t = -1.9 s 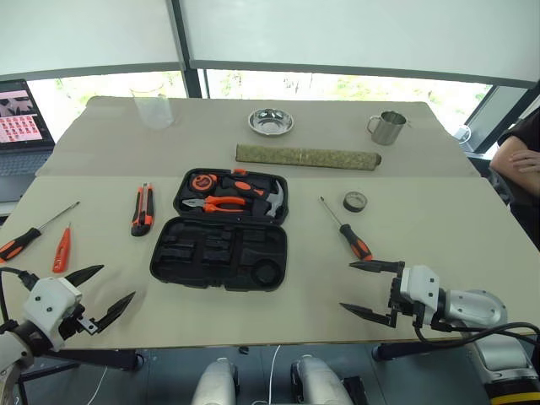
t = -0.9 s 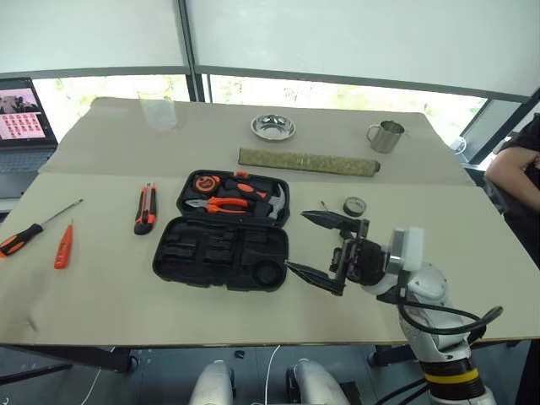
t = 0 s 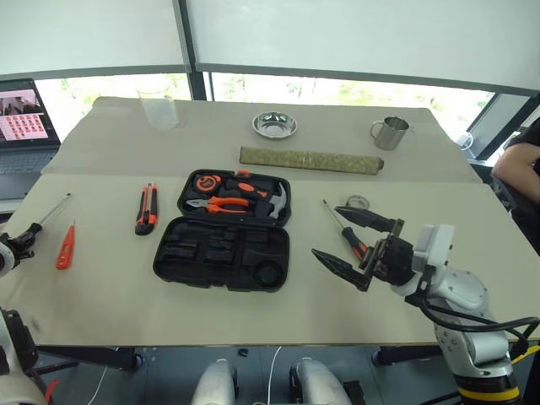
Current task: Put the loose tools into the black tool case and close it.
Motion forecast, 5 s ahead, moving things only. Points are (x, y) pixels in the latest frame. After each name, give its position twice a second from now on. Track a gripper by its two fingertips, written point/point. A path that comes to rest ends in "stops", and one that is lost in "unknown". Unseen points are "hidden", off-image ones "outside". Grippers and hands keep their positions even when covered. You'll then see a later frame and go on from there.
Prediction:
black and orange screwdriver: (37, 226) (39, 230) (35, 231) (46, 223) (123, 219) (201, 216) (221, 227) (219, 240) (218, 240) (221, 237) (220, 228)
left gripper: (28, 232)/(35, 237) (31, 234)/(39, 240) (26, 234)/(35, 240) (37, 232)/(49, 235) (114, 221)/(118, 230) (191, 211)/(187, 224) (208, 216)/(203, 233) (208, 219)/(199, 242) (208, 198)/(206, 214) (211, 219)/(202, 243) (214, 220)/(208, 234)
right gripper: (334, 208)/(311, 249) (334, 205)/(310, 245) (332, 208)/(309, 246) (342, 208)/(318, 248) (348, 219)/(329, 261) (355, 230)/(340, 273) (352, 236)/(334, 279) stops

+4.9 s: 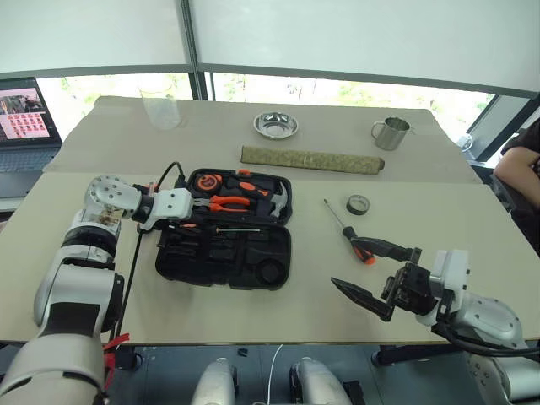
black and orange screwdriver: (348, 233) (348, 233) (348, 233) (348, 233) (348, 233) (348, 233) (348, 233) (345, 231) (333, 231) (295, 232) (257, 234)
left gripper: (213, 219)/(206, 235) (221, 221)/(216, 228) (223, 219)/(219, 225) (225, 219)/(222, 224) (230, 220)/(227, 225) (206, 233)/(206, 258) (187, 238)/(191, 279) (192, 238)/(198, 281) (191, 240)/(200, 281) (179, 244)/(193, 281) (167, 248)/(187, 282)
right gripper: (351, 240)/(331, 278) (351, 240)/(329, 278) (347, 240)/(326, 278) (346, 240)/(324, 278) (347, 237)/(325, 274) (396, 266)/(366, 292) (403, 257)/(374, 277) (374, 237)/(355, 250) (353, 236)/(341, 246) (313, 234)/(305, 244) (273, 232)/(268, 243)

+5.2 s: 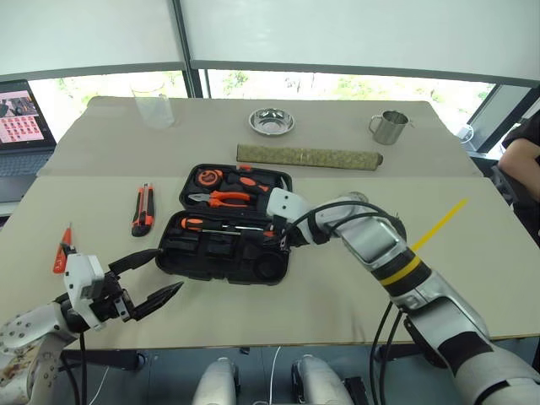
orange voltage tester pen: (64, 249) (64, 249) (64, 249) (64, 249) (63, 249) (59, 252) (54, 254) (57, 248) (159, 210) (199, 246) (198, 239)
left gripper: (162, 250)/(184, 282) (154, 254)/(176, 284) (152, 256)/(174, 287) (152, 254)/(174, 285) (130, 253)/(154, 280) (98, 253)/(115, 269) (67, 253)/(75, 258) (52, 251)/(63, 254) (148, 210)/(153, 222) (189, 237)/(186, 251) (190, 232)/(187, 247)
right gripper: (257, 231)/(254, 242) (256, 224)/(254, 245) (235, 228)/(234, 233) (224, 224)/(223, 230) (229, 203)/(223, 219) (253, 200)/(244, 232) (278, 197)/(265, 245) (285, 200)/(270, 251) (303, 210)/(294, 261) (302, 235)/(295, 280) (296, 231)/(288, 275)

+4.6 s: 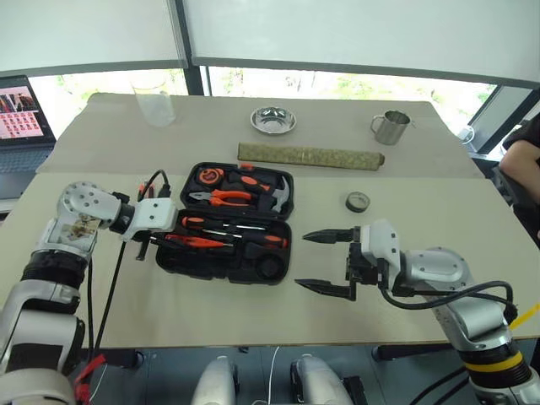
orange voltage tester pen: (197, 241) (198, 239) (198, 238) (195, 239) (198, 239) (204, 238) (208, 236) (208, 237) (204, 239) stops
left gripper: (187, 234)/(185, 248) (191, 231)/(188, 247) (193, 230)/(190, 246) (191, 229)/(188, 247) (195, 226)/(191, 246) (200, 232)/(198, 236) (205, 235)/(202, 240) (205, 234)/(202, 240) (205, 231)/(200, 244) (185, 230)/(181, 245) (89, 249)/(109, 255)
right gripper: (302, 237)/(294, 280) (295, 230)/(286, 273) (288, 224)/(279, 267) (286, 225)/(276, 267) (284, 230)/(274, 272) (280, 234)/(272, 276) (280, 236)/(271, 278) (281, 237)/(271, 279) (280, 238)/(270, 280) (281, 238)/(271, 280) (290, 231)/(278, 273)

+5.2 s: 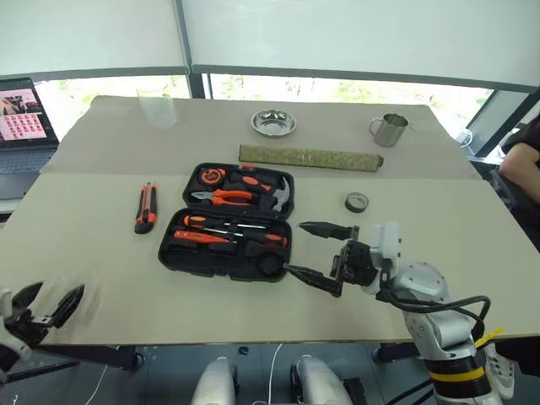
orange and black utility knife: (144, 210) (144, 210) (141, 207) (158, 196) (187, 224) (211, 255) (210, 260) stops
left gripper: (42, 283)/(84, 285) (138, 201)/(144, 205) (133, 202)/(150, 205) (151, 193)/(163, 206) (181, 216)/(184, 234) (207, 243)/(201, 263) (210, 248)/(205, 259) (223, 256)/(220, 262) (231, 249)/(228, 256) stops
right gripper: (299, 224)/(283, 266) (300, 203)/(283, 243) (295, 204)/(277, 244) (299, 220)/(288, 268) (301, 231)/(292, 280) (301, 237)/(292, 284) (299, 233)/(290, 278) (299, 234)/(290, 278) (300, 239)/(290, 282) (300, 240)/(290, 284) (310, 236)/(299, 278)

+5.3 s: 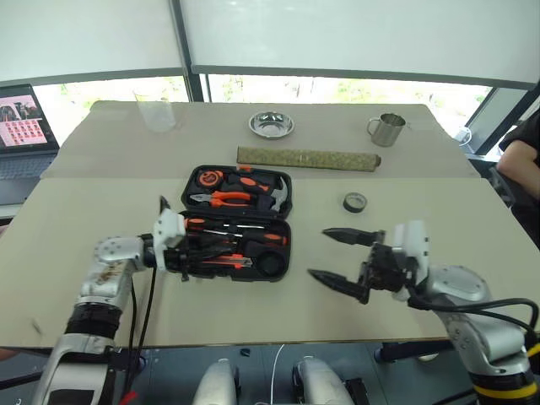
black and orange screwdriver: (223, 224) (223, 224) (223, 224) (223, 224) (223, 224) (223, 224) (223, 224) (224, 224) (235, 229) (265, 246) (278, 249)
black and orange screwdriver: (246, 236) (246, 236) (246, 236) (246, 236) (246, 236) (246, 236) (246, 236) (247, 236) (260, 240) (294, 256) (305, 262)
orange voltage tester pen: (202, 240) (202, 240) (202, 240) (202, 240) (202, 240) (202, 240) (202, 240) (204, 240) (217, 245) (250, 265) (262, 267)
orange and black utility knife: (211, 261) (211, 261) (211, 261) (211, 261) (211, 261) (211, 261) (211, 261) (212, 261) (226, 267) (263, 287) (274, 290)
black tape roll: (357, 202) (357, 202) (357, 202) (327, 207) (283, 224) (274, 261) (272, 264) (273, 264) (288, 269) (327, 285) (340, 294)
black tool case: (229, 223) (229, 223) (229, 223) (229, 223) (229, 223) (229, 223) (229, 223) (231, 223) (243, 227) (278, 244) (290, 248)
left gripper: (236, 243)/(233, 250) (203, 211)/(212, 234) (193, 202)/(210, 233) (196, 221)/(208, 258) (195, 247)/(203, 289) (193, 252)/(200, 294) (179, 232)/(188, 264) (148, 197)/(153, 200) (191, 215)/(194, 219) (220, 234)/(222, 239) (233, 234)/(235, 239)
right gripper: (321, 231)/(308, 270) (349, 216)/(336, 243) (351, 198)/(344, 217) (325, 203)/(321, 218) (286, 222)/(283, 235) (278, 257)/(275, 273) (275, 251)/(277, 266) (296, 220)/(295, 224) (299, 219)/(298, 223) (328, 231)/(327, 236) (343, 239)/(341, 244)

